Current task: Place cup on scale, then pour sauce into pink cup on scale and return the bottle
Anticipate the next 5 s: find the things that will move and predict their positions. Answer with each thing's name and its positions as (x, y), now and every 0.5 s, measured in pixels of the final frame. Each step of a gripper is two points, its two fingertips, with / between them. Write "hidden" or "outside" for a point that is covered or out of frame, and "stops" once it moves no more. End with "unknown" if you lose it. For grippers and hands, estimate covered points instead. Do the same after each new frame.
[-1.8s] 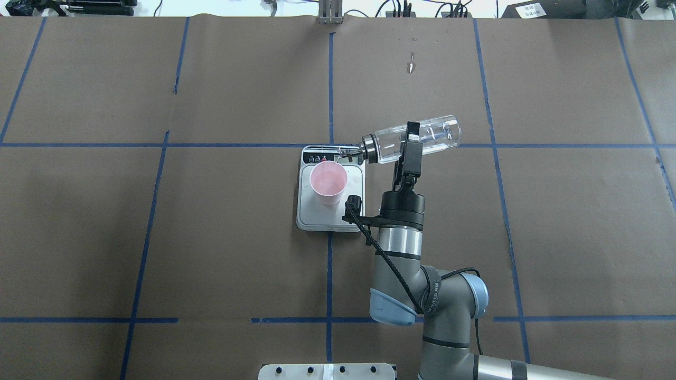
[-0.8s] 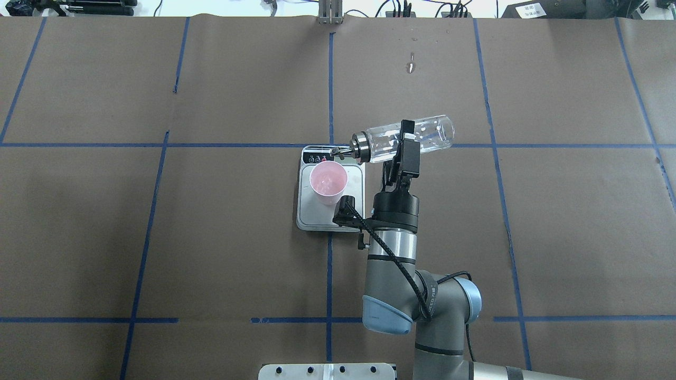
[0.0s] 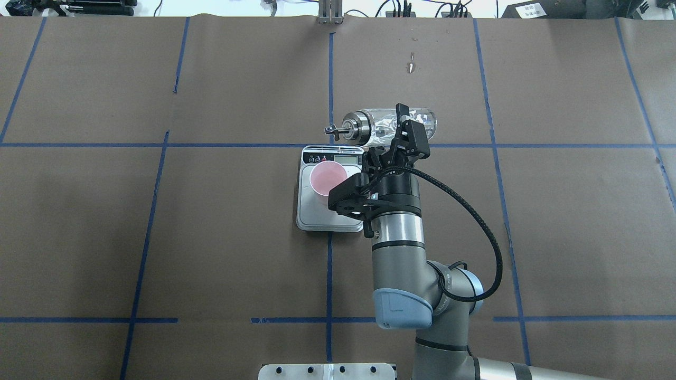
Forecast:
clear glass bottle with metal spout: (388, 127) (398, 120) (433, 120) (468, 120) (490, 126) (507, 135) (523, 144) (528, 152) (525, 159) (521, 166) (520, 168)
robot's right gripper: (380, 125)/(401, 107) (389, 121)/(415, 101) (423, 127)/(450, 106) (445, 128)/(476, 112) (464, 133)/(495, 122) (485, 139)/(515, 133) (504, 146)/(534, 141) (512, 151)/(540, 148) (508, 155)/(536, 151) (500, 165)/(528, 160) (498, 166)/(526, 162)

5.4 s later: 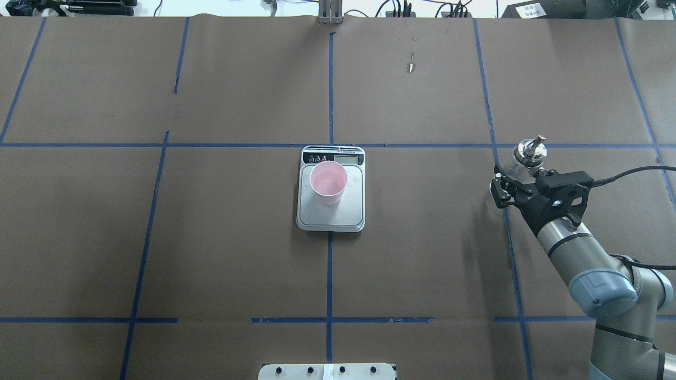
robot's right gripper: (497, 167)/(525, 163) (497, 169)/(525, 164) (497, 169)/(525, 164) (494, 171)/(529, 164) (492, 173)/(532, 165) (492, 175)/(533, 166) (499, 181)/(540, 171) (512, 191)/(554, 180) (533, 202)/(576, 188) (538, 201)/(579, 186) (565, 166)/(605, 154)

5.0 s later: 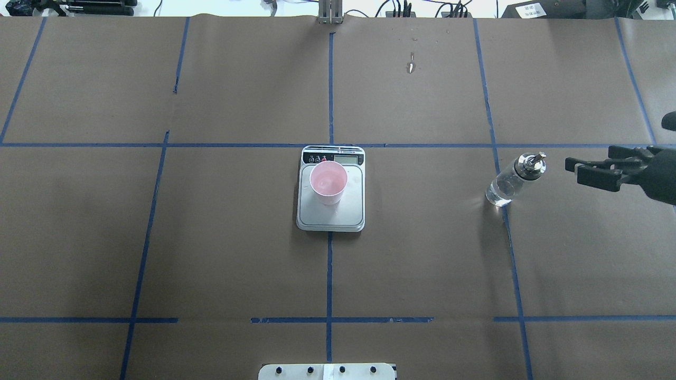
robot's right gripper: (566, 165)/(606, 153) (628, 119)/(669, 104) outside outside outside outside outside outside outside stops

